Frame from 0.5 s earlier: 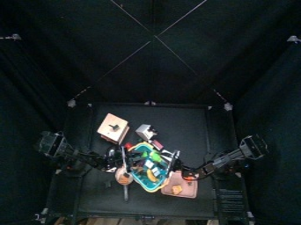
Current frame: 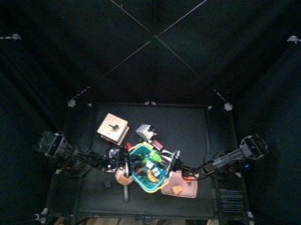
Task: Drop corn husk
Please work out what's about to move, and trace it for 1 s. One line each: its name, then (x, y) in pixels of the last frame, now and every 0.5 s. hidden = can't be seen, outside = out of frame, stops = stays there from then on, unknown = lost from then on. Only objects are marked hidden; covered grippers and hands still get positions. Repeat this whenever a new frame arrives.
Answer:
green corn husk: (145, 160) (147, 161) (146, 169)

